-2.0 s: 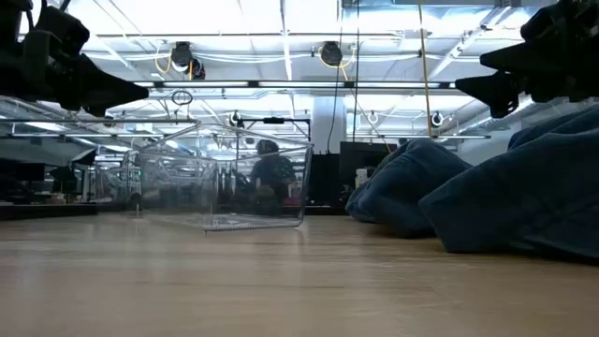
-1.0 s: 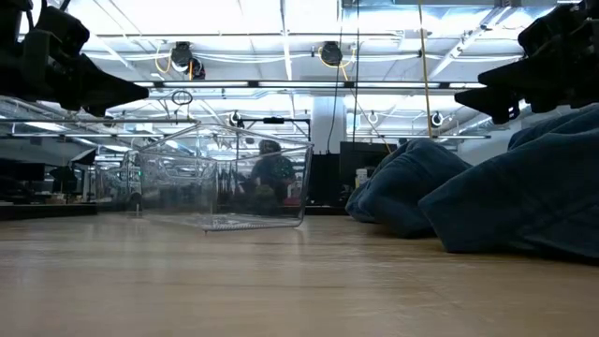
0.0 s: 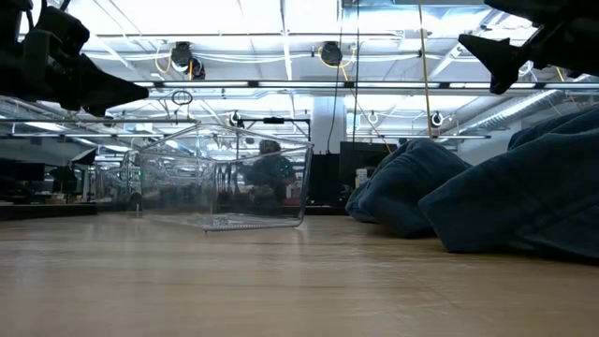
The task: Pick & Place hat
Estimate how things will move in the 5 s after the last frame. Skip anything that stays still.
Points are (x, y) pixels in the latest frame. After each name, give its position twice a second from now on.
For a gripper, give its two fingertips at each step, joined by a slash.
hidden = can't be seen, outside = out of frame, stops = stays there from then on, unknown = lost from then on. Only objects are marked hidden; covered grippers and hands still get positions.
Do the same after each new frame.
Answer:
robot's right gripper: (480, 25)/(458, 58) (447, 82)/(461, 105) (462, 137)/(490, 147) (438, 175)/(463, 191) (423, 161)/(442, 183) (429, 161)/(447, 186) (435, 169)/(456, 193) (448, 168)/(470, 192) (448, 166)/(470, 189) (454, 168)/(477, 193) (453, 170)/(477, 193)

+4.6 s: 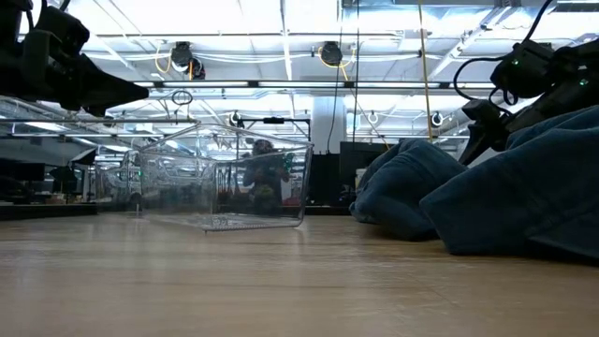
robot's right gripper: (454, 169)/(477, 194) (453, 170)/(477, 193) (454, 170)/(476, 193) (457, 174)/(473, 189) (458, 174)/(472, 189) (458, 174)/(472, 189) (460, 177)/(470, 186) (462, 178)/(468, 184) (463, 179)/(466, 183) (458, 174)/(458, 174) (436, 146)/(436, 146)

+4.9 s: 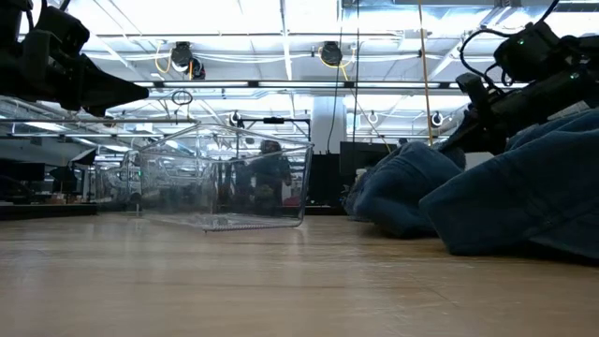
dark blue denim cap: (399, 182) (387, 168) (375, 155) (363, 131) (351, 91) (341, 54) (337, 35) (334, 35) (331, 39) (328, 43) (326, 45)
robot's left gripper: (151, 94)/(150, 93) (151, 94)/(150, 93) (151, 94)/(150, 93) (151, 94)/(150, 93) (151, 94)/(150, 93) (151, 94)/(150, 93) (149, 45)/(148, 43) (146, 29)/(145, 27) (152, 54)/(152, 50) (186, 42)/(181, 11) (245, 32)/(246, 3)
robot's right gripper: (438, 149)/(438, 150) (430, 133)/(430, 133) (424, 118)/(424, 118) (421, 100)/(421, 100) (411, 73)/(411, 73) (408, 41)/(408, 42) (412, 25)/(412, 25) (415, 17)/(415, 18) (413, 21)/(413, 21) (402, 31)/(402, 31) (401, 33)/(401, 34)

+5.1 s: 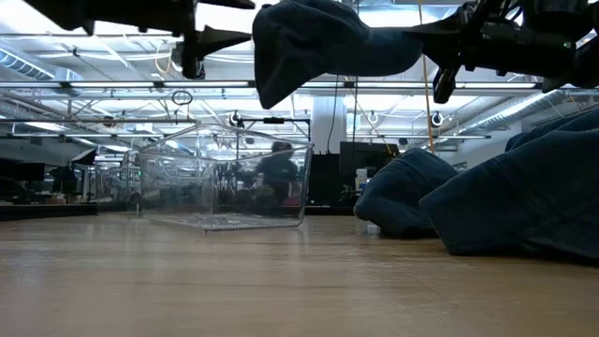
dark blue denim cap: (326, 46) (326, 46) (326, 47) (327, 46) (327, 46) (327, 45) (239, 53) (177, 75) (163, 113) (165, 132) (161, 147)
robot's left gripper: (254, 34)/(256, 4) (273, 11)/outside (271, 32)/(275, 4) (289, 29)/(290, 1) (288, 17)/(288, 1) (287, 2)/outside outside (191, 26)/(191, 26) (182, 76)/(181, 77) (197, 88)/(196, 88) (191, 123)/(190, 124)
robot's right gripper: (400, 34)/(400, 34) (400, 35)/(400, 35) (397, 39)/(397, 39) (398, 35)/(398, 35) (398, 35)/(398, 35) (398, 38)/(396, 46) (397, 37)/(391, 70) (396, 38)/(391, 72) stops

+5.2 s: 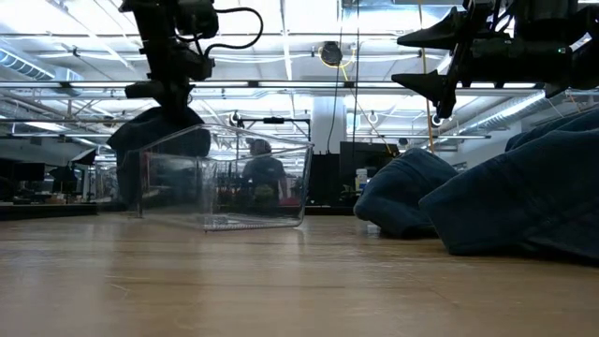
dark blue denim cap: (159, 153) (155, 159) (153, 168) (151, 171) (147, 180) (146, 186) (147, 190) (148, 194) stops
robot's left gripper: (186, 121)/(184, 122) (179, 105)/(175, 114) (175, 92)/(169, 111) (165, 147)/(165, 148) (134, 185)/(134, 186) (145, 152)/(145, 152) (155, 167)/(155, 167) (144, 206)/(144, 206) (153, 171)/(153, 172) (199, 84)/(199, 80) (203, 41)/(200, 27)

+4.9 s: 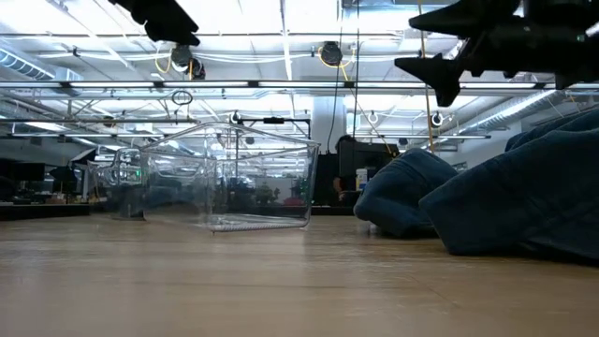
robot's left gripper: (201, 43)/(199, 30) (206, 37)/(202, 22) (208, 37)/(204, 20) (217, 14)/outside stops
robot's right gripper: (405, 26)/(394, 61) (402, 93)/(403, 108) (420, 130)/(421, 136) (433, 159)/(430, 158) (428, 156)/(425, 156) (432, 165)/(429, 164) (429, 173)/(425, 171) stops

